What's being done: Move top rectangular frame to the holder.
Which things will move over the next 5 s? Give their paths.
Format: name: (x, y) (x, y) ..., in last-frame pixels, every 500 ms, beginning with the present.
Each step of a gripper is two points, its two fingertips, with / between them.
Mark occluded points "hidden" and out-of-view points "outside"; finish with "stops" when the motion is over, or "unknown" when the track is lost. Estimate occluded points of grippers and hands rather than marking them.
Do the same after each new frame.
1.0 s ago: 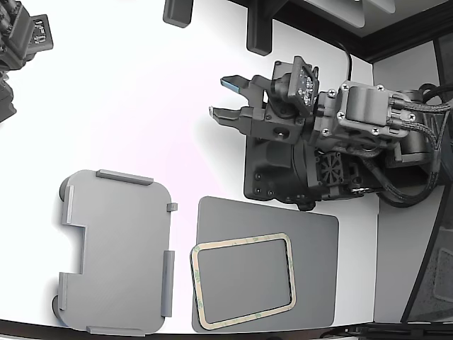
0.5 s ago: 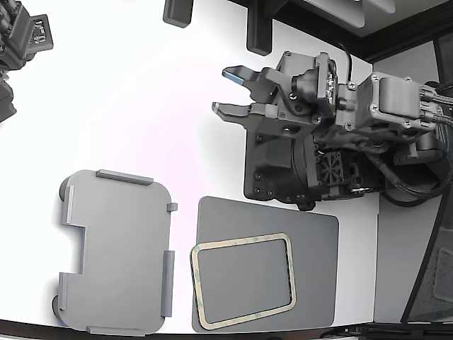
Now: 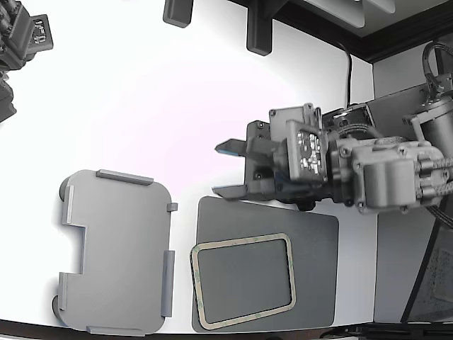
rectangular frame with adhesive tape: (244, 279) (244, 279) (244, 279) (244, 279) (244, 279) (244, 279) (228, 288) (204, 303) (176, 308) (134, 280) (124, 264)
black robot gripper: (216, 149)/(212, 190) (240, 211)/(239, 246) (237, 236)/(238, 266) (226, 238)/(227, 262) (225, 239)/(226, 256) (223, 241)/(223, 247) (216, 245)/(217, 250) (206, 250)/(208, 255) (193, 252)/(195, 257) (168, 240)/(168, 245) (160, 230)/(159, 235)

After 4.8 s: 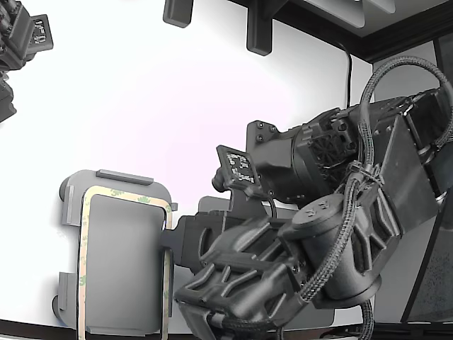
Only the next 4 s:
rectangular frame with adhesive tape: (125, 270) (122, 256) (121, 254) stops
black robot gripper: (161, 235)/(160, 240) (159, 222)/(159, 228) (159, 221)/(159, 227) (159, 221)/(159, 229) (157, 219)/(159, 229) (149, 208)/(154, 219) (200, 129)/(196, 151) (236, 70)/(225, 101) (217, 88)/(208, 118)

